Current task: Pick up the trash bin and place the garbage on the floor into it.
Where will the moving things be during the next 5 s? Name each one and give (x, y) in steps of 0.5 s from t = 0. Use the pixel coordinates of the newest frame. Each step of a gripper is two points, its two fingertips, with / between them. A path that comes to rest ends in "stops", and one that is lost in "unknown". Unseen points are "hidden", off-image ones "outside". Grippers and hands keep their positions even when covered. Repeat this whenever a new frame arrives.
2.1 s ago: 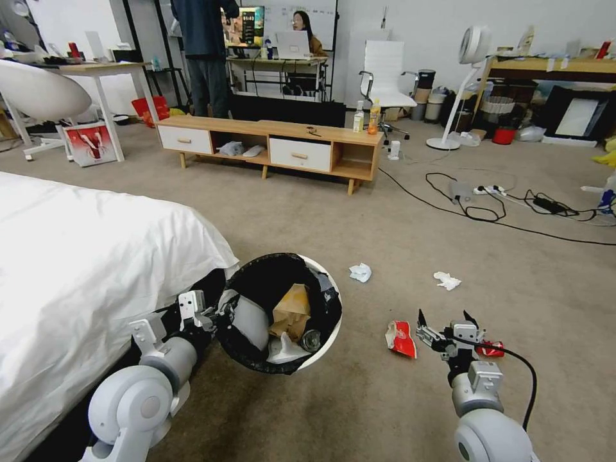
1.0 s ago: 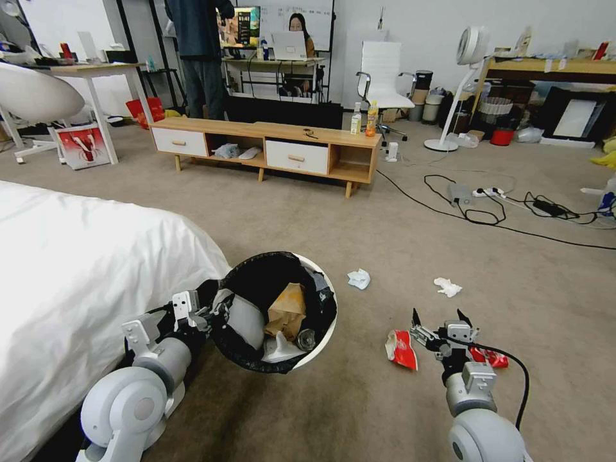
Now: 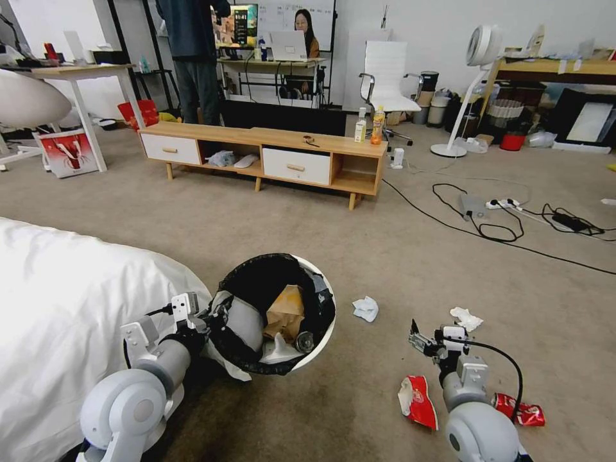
white trash bin with black liner: (272, 315) (275, 317) (279, 319) (283, 320) (284, 322) (284, 323) (285, 326) (284, 325) (286, 328) (292, 336) (310, 349)
crushed red and white paper cup: (418, 401) (418, 401) (418, 401) (418, 401) (418, 401) (418, 401) (417, 400) (426, 381) (454, 315) (436, 248) (375, 281)
robot's left gripper: (228, 300)/(230, 299) (227, 301)/(230, 300) (235, 303)/(237, 302) (239, 303)/(241, 303) (241, 305)/(244, 304) (241, 307)/(243, 306) (241, 309)/(244, 309) (241, 307)/(243, 306) (241, 309)/(243, 309) (246, 317)/(248, 316) (272, 332)/(275, 332)
robot's right gripper: (456, 326)/(413, 323) (455, 378)/(416, 374) (443, 386)/(407, 382) (436, 385)/(401, 381) (430, 393)/(396, 389) (425, 401)/(398, 398) (417, 396)/(410, 395) (421, 379)/(421, 379) (461, 315)/(461, 315) (427, 229)/(427, 229) (355, 269)/(355, 269)

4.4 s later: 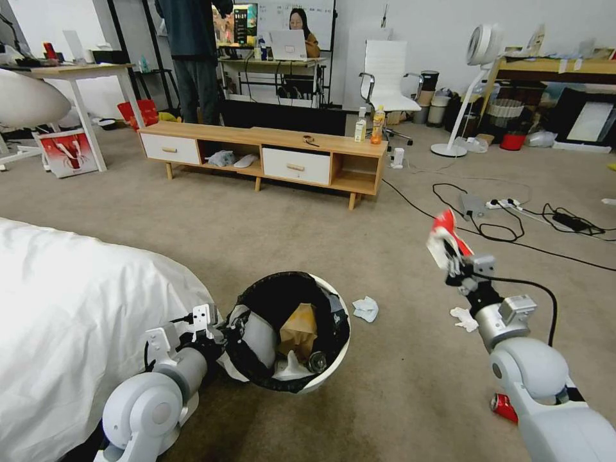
white trash bin with black liner: (288, 333) (307, 346) (325, 359) (323, 358) (322, 359) (322, 359) (319, 355) stops
crushed red and white paper cup: (449, 242) (387, 275) (325, 308) (331, 319) (331, 323) (330, 351) (328, 355) (328, 355) (331, 358) (330, 348) (329, 332)
robot's left gripper: (245, 314)/(247, 313) (264, 329)/(266, 328) (284, 333)/(287, 333) (282, 332)/(284, 332) (280, 332)/(283, 332) (279, 332)/(282, 332) (274, 329)/(276, 328) stops
robot's right gripper: (448, 246)/(448, 246) (370, 251)/(369, 252) (325, 320)/(325, 320) (329, 331)/(329, 331) (335, 322)/(332, 326) (346, 321)/(329, 340) (352, 307)/(325, 338) (368, 333)/(334, 345) (371, 337)/(336, 346) (367, 325)/(332, 335) (367, 307)/(333, 315)

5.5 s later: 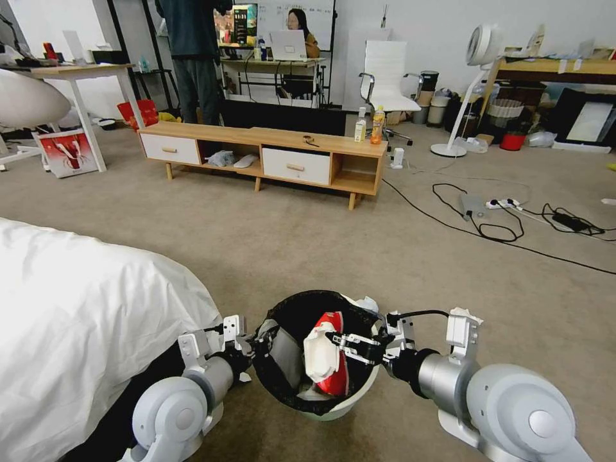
white trash bin with black liner: (318, 355) (322, 357) (325, 357) (323, 353) (318, 349) (313, 345) (310, 344) (309, 344) (308, 346) stops
crushed red and white paper cup: (326, 353) (317, 352) (317, 353) (314, 349) (308, 345) (304, 341) (302, 340) (300, 341) (300, 343) stops
robot's left gripper: (274, 330)/(276, 329) (279, 331)/(282, 330) (282, 332)/(285, 331) (278, 328)/(280, 327) (273, 326)/(275, 326) (267, 322)/(269, 321) (265, 320)/(267, 319) (265, 320)/(268, 320) (263, 323)/(266, 322) stops
robot's right gripper: (364, 346)/(328, 336) (372, 340)/(335, 332) (389, 330)/(348, 331) (417, 265)/(373, 268) (475, 232)/(426, 231) (518, 286)/(469, 284) (542, 326)/(500, 343) (527, 376)/(510, 412) (517, 393)/(503, 428) (521, 399)/(504, 431) (535, 409)/(514, 437)

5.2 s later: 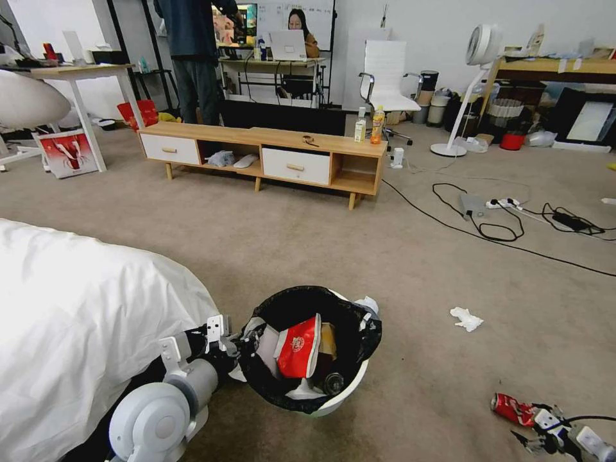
white trash bin with black liner: (306, 351) (306, 353) (306, 355) (307, 356) (307, 357) (308, 359) stops
crushed red and white paper cup: (298, 347) (298, 350) (297, 351) (298, 352) (298, 353) (299, 355) stops
robot's left gripper: (261, 327)/(263, 327) (261, 329)/(264, 328) (260, 331)/(263, 330) (262, 333)/(264, 332) (261, 333)/(264, 333) (261, 334)/(264, 333) stops
robot's right gripper: (539, 407)/(516, 433) (552, 402)/(526, 425) (537, 401)/(519, 418) (515, 405)/(511, 410) (507, 411)/(507, 411) (523, 408)/(509, 420) (526, 395)/(500, 417) (536, 398)/(510, 420) (530, 395)/(504, 416) (527, 391)/(500, 411) (522, 389)/(496, 409)

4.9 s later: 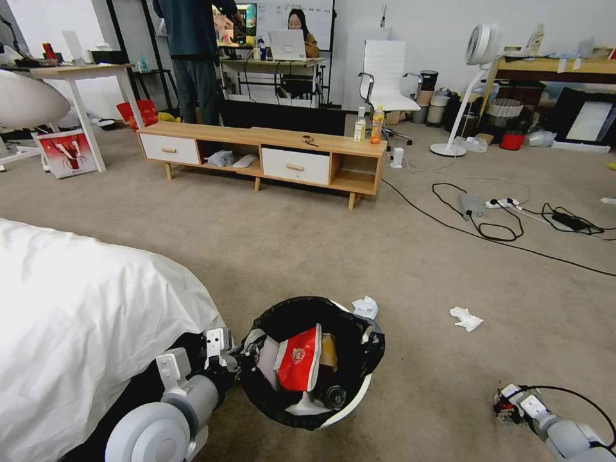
white trash bin with black liner: (309, 364) (308, 361) (308, 360) (308, 358) (310, 358) (311, 359) (313, 360) (319, 363) (321, 364) stops
crushed red and white paper cup: (298, 359) (298, 357) (298, 356) (299, 354) (300, 354) (301, 354) (303, 355) (308, 358) (310, 361) stops
dented red soda can: (518, 408) (518, 408) (521, 405) (524, 378) (466, 333) (408, 289) (355, 265) (331, 308) (327, 330) (332, 341) (333, 354)
robot's left gripper: (261, 339)/(263, 338) (260, 337)/(263, 336) (260, 336)/(262, 336) (261, 333)/(264, 332) (259, 331)/(262, 330) (259, 331)/(261, 331) (267, 334)/(270, 333) (276, 335)/(279, 335) stops
robot's right gripper: (523, 389)/(497, 409) (514, 394)/(498, 406) (512, 398)/(499, 408) (542, 350)/(525, 359) (553, 251)/(530, 262) (446, 191)/(423, 209) (356, 245)/(338, 269) (326, 301)/(312, 323) (327, 319)/(314, 338) (342, 320)/(325, 338) (354, 317)/(328, 346)

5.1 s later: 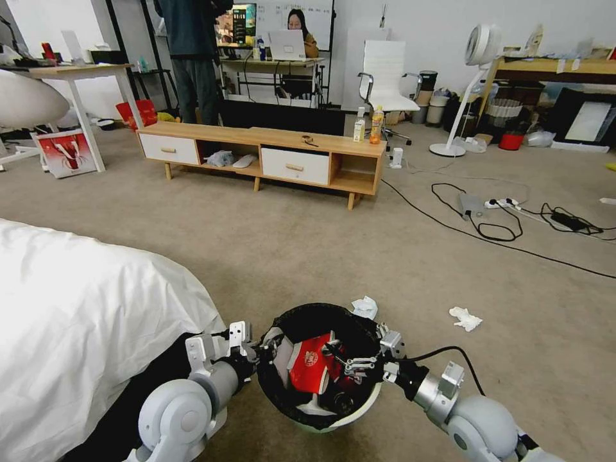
white trash bin with black liner: (321, 368) (318, 357) (310, 322) (307, 302) (304, 296) (305, 298) stops
crushed red and white paper cup: (310, 363) (307, 352) (299, 320) (295, 301) (293, 294) (294, 296) stops
dented red soda can: (333, 357) (332, 346) (324, 315) (320, 297) (317, 290) (319, 292) stops
robot's left gripper: (278, 336)/(281, 336) (272, 331)/(275, 331) (263, 304)/(265, 303) (253, 282)/(256, 282) (250, 275)/(252, 275) (253, 280)/(255, 279) stops
robot's right gripper: (355, 319)/(328, 347) (374, 259)/(341, 291) (473, 240)/(425, 244) (473, 283)/(426, 287) (466, 294)/(419, 298) stops

